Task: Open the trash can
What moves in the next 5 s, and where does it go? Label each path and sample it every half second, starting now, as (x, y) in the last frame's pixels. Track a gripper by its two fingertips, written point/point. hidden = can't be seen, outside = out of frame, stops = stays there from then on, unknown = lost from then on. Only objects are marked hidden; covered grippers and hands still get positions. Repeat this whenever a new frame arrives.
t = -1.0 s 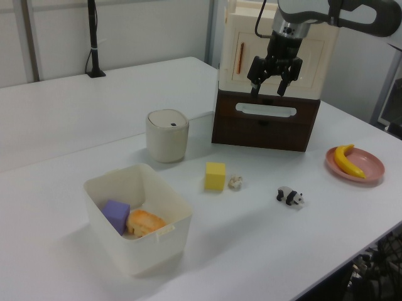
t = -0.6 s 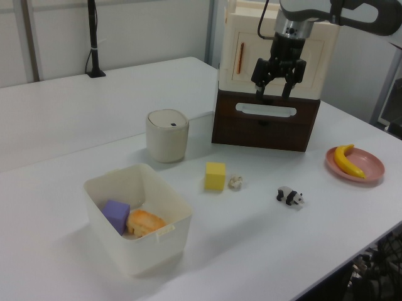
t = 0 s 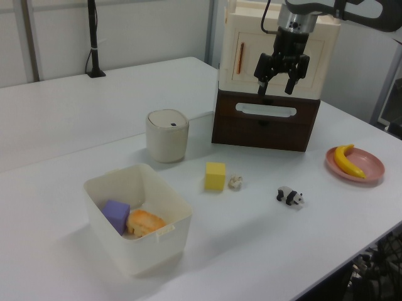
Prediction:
gripper: (287, 94)/(262, 95) (288, 94)/(263, 95) (282, 99)/(264, 100) (262, 99)/(261, 99) (210, 100)/(208, 100) (195, 96)/(194, 97) (187, 107)/(185, 108) (184, 108)/(182, 109) (180, 119)/(179, 119) (175, 121)/(174, 121) (175, 123)/(173, 124)

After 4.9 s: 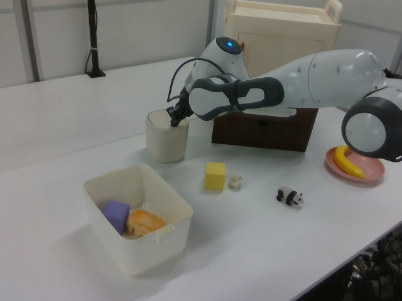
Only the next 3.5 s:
small white trash can: (167, 135) (166, 135) (166, 129) stops
gripper: (175, 123)/(173, 124) (173, 112)/(171, 113) (196, 92)/(186, 94) (256, 111)/(233, 121) (273, 110)/(250, 118) (268, 102)/(243, 109) (273, 99)/(248, 103) (273, 98)/(248, 101)

